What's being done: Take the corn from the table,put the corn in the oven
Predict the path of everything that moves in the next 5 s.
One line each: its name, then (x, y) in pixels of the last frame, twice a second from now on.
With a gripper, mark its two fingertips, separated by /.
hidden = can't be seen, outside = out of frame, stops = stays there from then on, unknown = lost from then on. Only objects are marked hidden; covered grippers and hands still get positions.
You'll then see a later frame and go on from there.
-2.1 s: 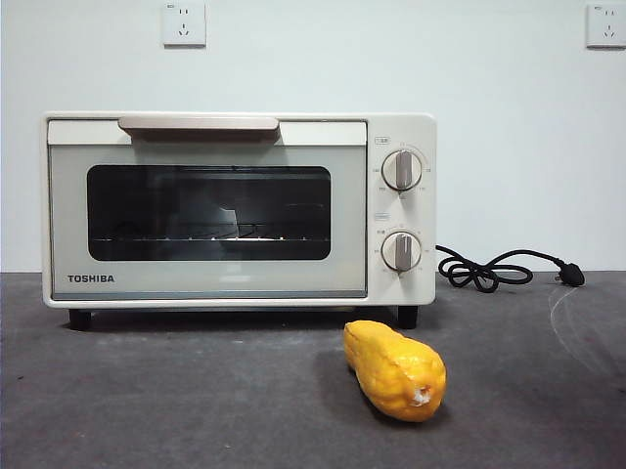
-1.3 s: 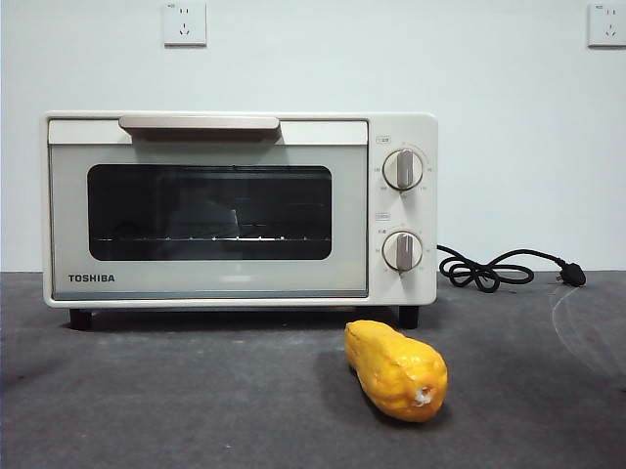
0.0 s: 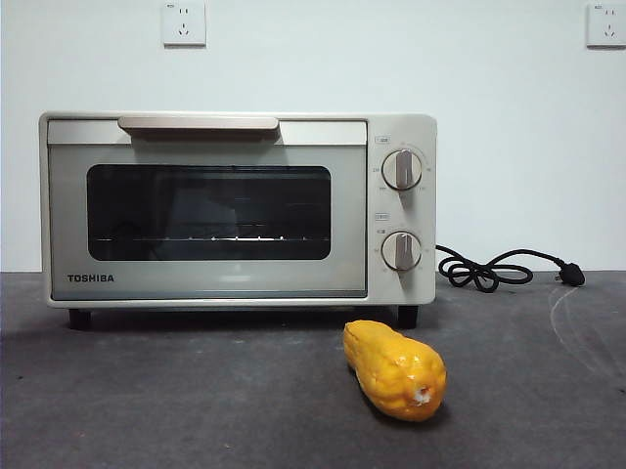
yellow corn cob: (394, 370) (394, 370) (394, 370) (394, 370) (386, 365) (326, 273) (261, 56) hidden hidden hidden hidden
left gripper: outside outside outside (79, 5)/(83, 1) (78, 12)/(85, 6) (80, 16)/(87, 9) (154, 23)/(158, 17) (165, 51)/(169, 44) (186, 85)/(190, 78) (208, 117)/(213, 111) (204, 119)/(209, 113)
right gripper: outside (425, 64)/(481, 126) (345, 183)/(451, 237) (320, 302)/(435, 325) (321, 358)/(418, 357) (282, 274)/(348, 258) outside outside outside outside outside

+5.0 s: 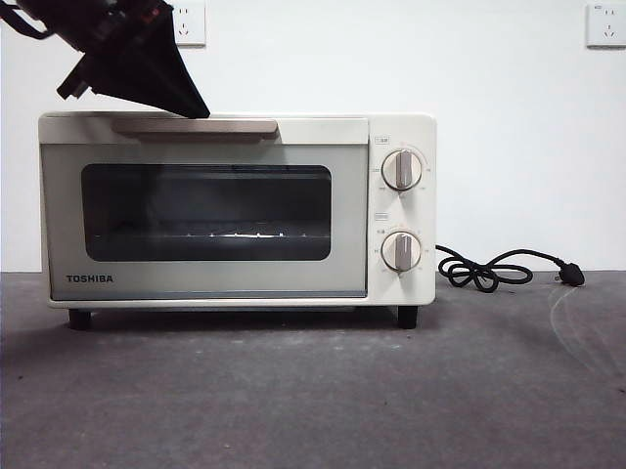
yellow corn cob: hidden hidden hidden hidden (143, 90) (158, 126) (185, 186) (213, 207) (210, 216) (202, 226) (202, 226)
oven door with glass window: (205, 209) (197, 235) (193, 319) stops
left gripper: (203, 119)/(208, 113) (182, 148)/(190, 142) (180, 135)/(188, 129) outside outside outside outside outside outside outside outside
right gripper: outside outside outside outside (113, 95)/(156, 80) (135, 134)/(170, 119) (172, 200)/(192, 185) (203, 222)/(219, 206) (202, 231)/(219, 211) (188, 239)/(210, 212) (162, 213)/(195, 182)

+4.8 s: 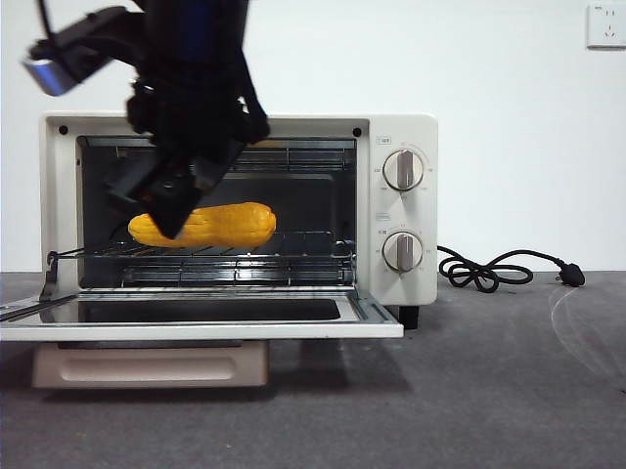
yellow corn cob: (202, 226) (202, 226) (202, 226) (202, 226) (202, 226) (202, 226) (202, 226) (202, 226) (204, 224) (214, 211) (219, 213)
oven door with glass window: (193, 320) (193, 320) (193, 320) (193, 320) (193, 320) (193, 320) (193, 320) (193, 320) (197, 313) (202, 239) (209, 210)
left gripper: outside outside (30, 14)/(39, 9) (38, 46)/(48, 40) outside outside outside outside outside (40, 235)/(46, 231) (57, 188)/(62, 183)
right gripper: (170, 237)/(198, 207) (149, 170)/(191, 139) (194, 63)/(247, 56) outside outside (450, 9)/(460, 14) (469, 15)/(478, 21) stops

